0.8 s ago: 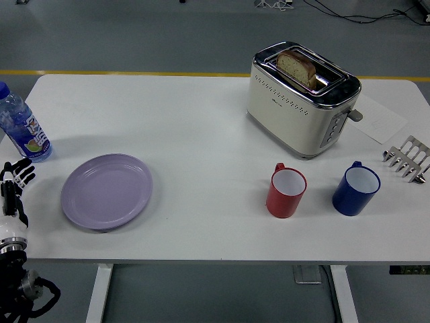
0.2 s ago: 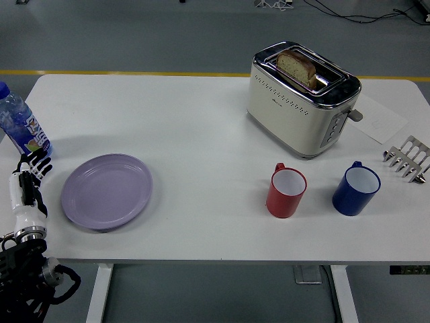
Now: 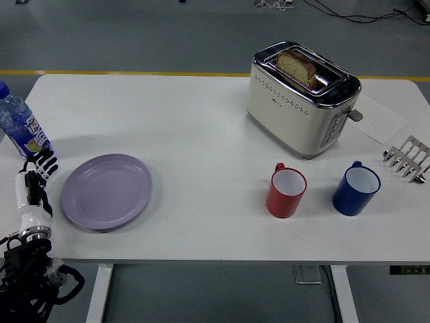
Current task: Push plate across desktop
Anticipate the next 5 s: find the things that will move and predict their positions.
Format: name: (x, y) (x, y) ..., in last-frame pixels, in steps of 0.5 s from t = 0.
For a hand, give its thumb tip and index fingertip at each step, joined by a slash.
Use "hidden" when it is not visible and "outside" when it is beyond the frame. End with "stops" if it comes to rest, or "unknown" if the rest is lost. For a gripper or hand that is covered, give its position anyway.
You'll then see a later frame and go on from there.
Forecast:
purple plate: (107, 192) (107, 192) (118, 188) (131, 188) (148, 189) (163, 189) (185, 196) (203, 202) (210, 205) stops
black and white robot hand: (30, 157)/(48, 149) (42, 155)/(60, 149) (60, 155)/(77, 151) (77, 156)/(95, 153) (95, 155)/(113, 152) (111, 153)/(129, 151) (136, 154)/(154, 153) (155, 154)/(174, 153) (147, 148)/(165, 147) (92, 130)/(111, 127) (25, 124)/(37, 120)

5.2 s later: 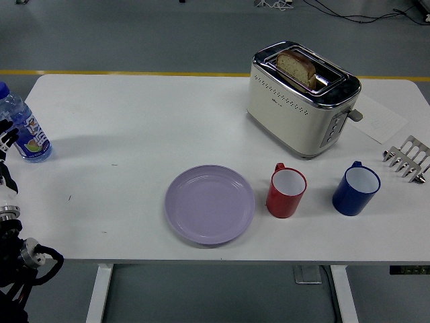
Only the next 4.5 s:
black and white robot hand: (0, 126)/(6, 121) outside outside outside outside (21, 151)/(46, 144) (21, 150)/(46, 143) (18, 151)/(43, 143) (17, 153)/(42, 145) (7, 149)/(32, 141)

